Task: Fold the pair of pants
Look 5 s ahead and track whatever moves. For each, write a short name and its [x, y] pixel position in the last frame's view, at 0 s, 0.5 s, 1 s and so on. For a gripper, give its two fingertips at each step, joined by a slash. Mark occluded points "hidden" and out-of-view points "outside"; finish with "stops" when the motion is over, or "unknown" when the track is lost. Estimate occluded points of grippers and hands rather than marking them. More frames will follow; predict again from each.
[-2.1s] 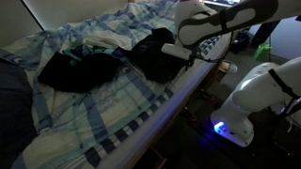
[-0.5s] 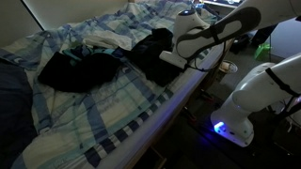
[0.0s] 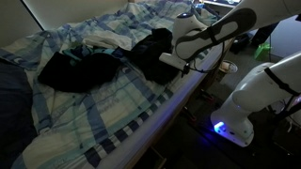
dark pair of pants: [158, 57] [158, 57] [158, 57] [159, 55] [159, 55] [160, 54] [160, 54] [160, 53] [159, 51] [158, 50] [157, 48]
gripper: [182, 76]/[170, 71] [177, 76]/[170, 73] [173, 73]/[172, 73] [173, 65]/[172, 65] [170, 61]/[170, 61] [168, 59]/[167, 59] [168, 60]/[167, 60] [167, 55]/[167, 55] [161, 45]/[161, 44] [152, 42]/[151, 42] [144, 37]/[143, 37]

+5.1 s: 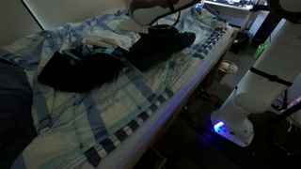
dark pair of pants: [157, 48] [156, 47] [155, 47] [154, 47] [151, 46] stops
gripper: [143, 37]/[142, 37] [139, 40]/[138, 40] [139, 40]/[139, 40] [136, 38]/[136, 38] [132, 44]/[131, 44] [130, 49]/[129, 49] [130, 50]/[130, 50] [131, 54]/[131, 54] [131, 54]/[131, 54] [131, 48]/[124, 47] [130, 34]/[116, 33]

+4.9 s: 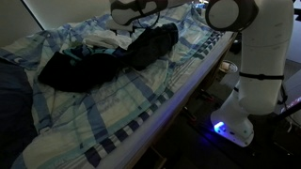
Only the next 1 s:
gripper: [130, 36]/[117, 34] [132, 31]/[118, 30] [135, 32]/[122, 31]

